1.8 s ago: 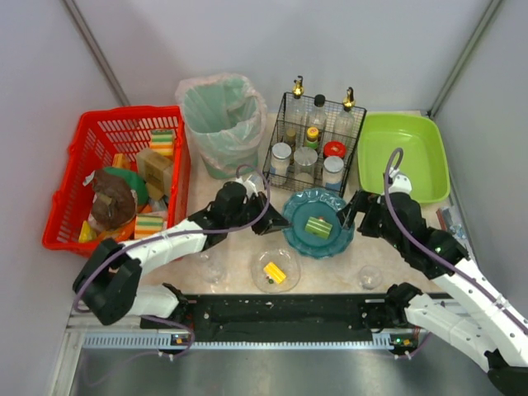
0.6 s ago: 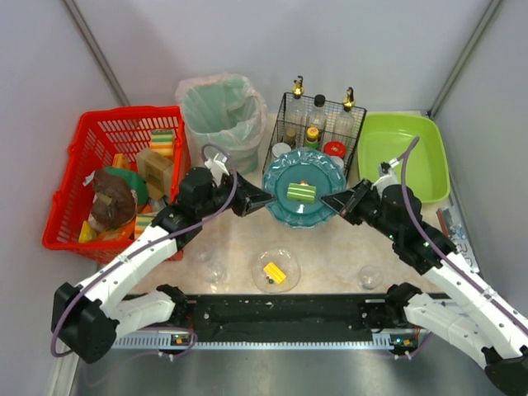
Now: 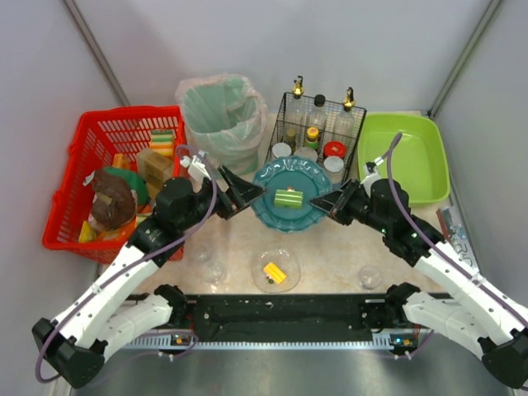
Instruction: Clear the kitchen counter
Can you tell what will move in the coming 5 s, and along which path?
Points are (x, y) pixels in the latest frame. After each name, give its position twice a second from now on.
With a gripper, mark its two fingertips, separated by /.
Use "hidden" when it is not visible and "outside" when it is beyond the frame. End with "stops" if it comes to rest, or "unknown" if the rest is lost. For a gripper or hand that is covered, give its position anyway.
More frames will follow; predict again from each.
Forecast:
teal scalloped plate: (292, 195) (272, 168) (248, 118) (235, 82) (240, 69) (225, 59) (224, 60) (286, 33) (424, 67) (402, 148) (394, 154)
green striped cake slice: (289, 198) (269, 171) (245, 122) (231, 90) (234, 86) hidden hidden hidden hidden hidden hidden
robot's left gripper: (253, 200)/(266, 189) (191, 189)/(211, 184) (161, 198)/(186, 192) (162, 203)/(188, 196) (170, 206)/(195, 200) (174, 208)/(200, 202) (175, 209)/(201, 202) (187, 207)/(214, 205) (203, 200)/(229, 202) (214, 198)/(238, 204) (216, 198)/(240, 205)
robot's right gripper: (311, 201)/(312, 202) (291, 174)/(292, 175) (261, 114)/(262, 115) (252, 89)/(253, 90) (258, 77)/(260, 78) (251, 63)/(253, 63) (238, 60)/(240, 59) (291, 46)/(294, 45) (451, 73)/(454, 74) (419, 158)/(420, 159) (407, 159)/(408, 161)

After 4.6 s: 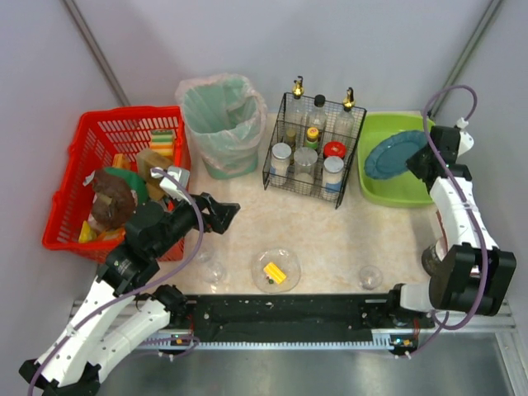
clear glass plate: (276, 271) (276, 271) (276, 271) (276, 271) (276, 271) (276, 271) (277, 270) (278, 270) (281, 256) (276, 220) (271, 182)
yellow cake slice: (275, 273) (275, 273) (275, 273) (275, 273) (275, 273) (275, 273) (275, 272) (276, 271) (280, 260) (276, 224) (271, 187)
robot's left gripper: (214, 198)/(239, 204) (217, 198)/(241, 205) (221, 199)/(245, 205) (224, 200)/(248, 204) (231, 210)/(255, 213) (249, 241)/(259, 242) (249, 260)/(255, 261) (257, 259)/(258, 260) (260, 249)/(260, 249) (262, 214)/(262, 214) (251, 182)/(251, 182)
robot's right gripper: (412, 162)/(413, 164) (403, 162)/(404, 164) (399, 157)/(401, 161) (394, 157)/(403, 179) (413, 137)/(431, 157) (379, 189)/(393, 199) (370, 196)/(384, 206) (368, 201)/(381, 211) stops

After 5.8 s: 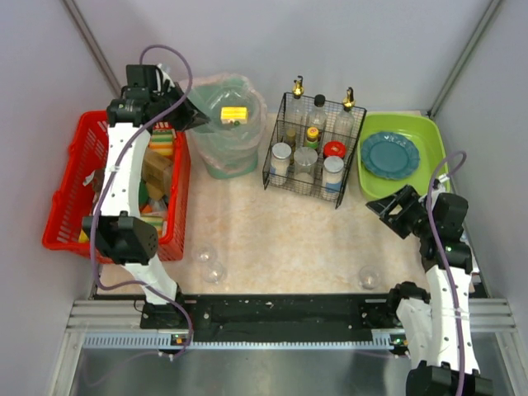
clear glass plate: (232, 113) (204, 87) (196, 89) (185, 71) (196, 77) (219, 99) (248, 127) (272, 167) (272, 189) (274, 190) (323, 174)
yellow cake slice: (234, 116) (206, 88) (200, 101) (194, 87) (215, 119) hidden hidden hidden hidden hidden hidden
robot's left gripper: (208, 120)/(208, 120) (179, 97)/(179, 97) (170, 97)/(170, 97) (163, 80)/(163, 80) (173, 75)/(173, 75) (175, 70)/(175, 70) (215, 90)/(215, 90) (244, 164)/(244, 164) (247, 185)/(247, 185) (239, 185)/(251, 186) (219, 180)/(242, 182)
robot's right gripper: (368, 204)/(381, 216) (369, 203)/(381, 216) (372, 197)/(384, 210) (373, 196)/(385, 210) (373, 196)/(385, 210) (370, 197)/(383, 210) (351, 186)/(365, 192) (299, 182)/(315, 182) (288, 186)/(298, 185) (294, 187)/(295, 186) (360, 160)/(361, 160)

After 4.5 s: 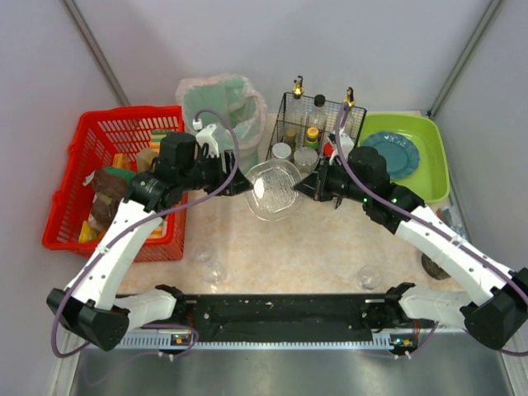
clear glass plate: (274, 190) (326, 173) (379, 157) (392, 153) stops
clear drinking glass: (370, 277) (370, 277) (370, 277) (370, 277) (370, 277) (370, 277) (370, 277) (370, 277) (370, 277) (369, 277) (356, 263)
robot's left gripper: (238, 185)/(252, 186) (218, 180)/(241, 182) (225, 182)/(247, 185) (223, 183)/(248, 189) (224, 186)/(248, 192) (225, 186)/(249, 193) (234, 195)/(255, 201) (287, 229)/(306, 238) (343, 252)/(360, 260) (354, 271)/(364, 276) (356, 268)/(356, 268)
robot's right gripper: (295, 187)/(295, 187) (367, 158)/(368, 158) (423, 152)/(424, 152) (412, 158)/(413, 158) (405, 156)/(412, 162) (400, 152)/(416, 166) (392, 155)/(411, 169) (387, 174)/(404, 187) (387, 183)/(404, 195) (386, 195)/(403, 208) (382, 208)/(400, 220)

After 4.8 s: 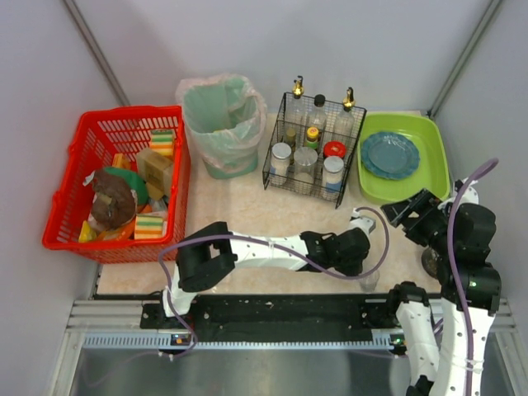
clear drinking glass: (368, 278) (332, 234) (314, 198) (322, 182) (327, 181) (331, 179) (359, 166) (381, 166) (388, 171) (380, 178) (376, 182)
robot's left gripper: (360, 270)/(360, 270) (327, 244)/(327, 244) (305, 190)/(305, 190) (312, 171)/(312, 171) (324, 176)/(324, 176) (318, 182)/(321, 179) (264, 170)/(283, 171) (248, 178)/(270, 182) (245, 183)/(267, 187) (237, 180)/(260, 185) (236, 180)/(259, 185)
robot's right gripper: (385, 205)/(402, 217) (366, 211)/(383, 222) (336, 198)/(348, 202) (332, 179)/(337, 180) (330, 175)/(331, 177) (331, 178)/(332, 179) (350, 165)/(358, 169) (384, 158)/(401, 163) (388, 165)/(403, 169) (374, 176)/(388, 179) (370, 182)/(383, 185)

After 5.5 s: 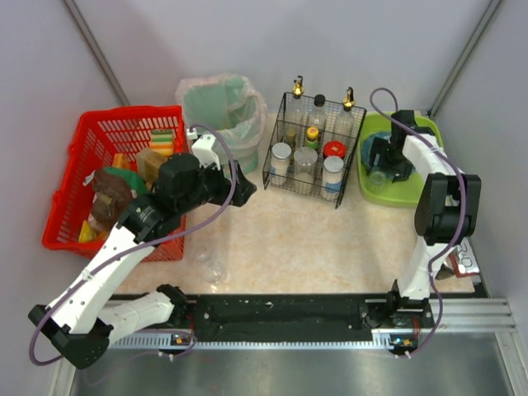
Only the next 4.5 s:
clear drinking glass: (205, 255) (205, 255) (205, 255) (206, 254) (218, 240) (256, 201) (301, 172) (311, 166) (311, 167) (322, 168)
robot's left gripper: (231, 183)/(255, 187) (218, 201)/(240, 205) (211, 237)/(224, 238) (205, 249)/(218, 247) (218, 241)/(218, 241) (261, 195)/(261, 195) (301, 165)/(301, 165) (310, 157)/(310, 157) (309, 158)/(309, 158) (299, 167)/(307, 163)
robot's right gripper: (369, 174)/(392, 181) (388, 166)/(410, 176) (393, 170)/(414, 181) (391, 169)/(412, 181) (384, 169)/(405, 180) (354, 185)/(373, 191) (316, 178)/(326, 179) (318, 160)/(322, 163) (317, 159)/(317, 161) (319, 158)/(324, 161)

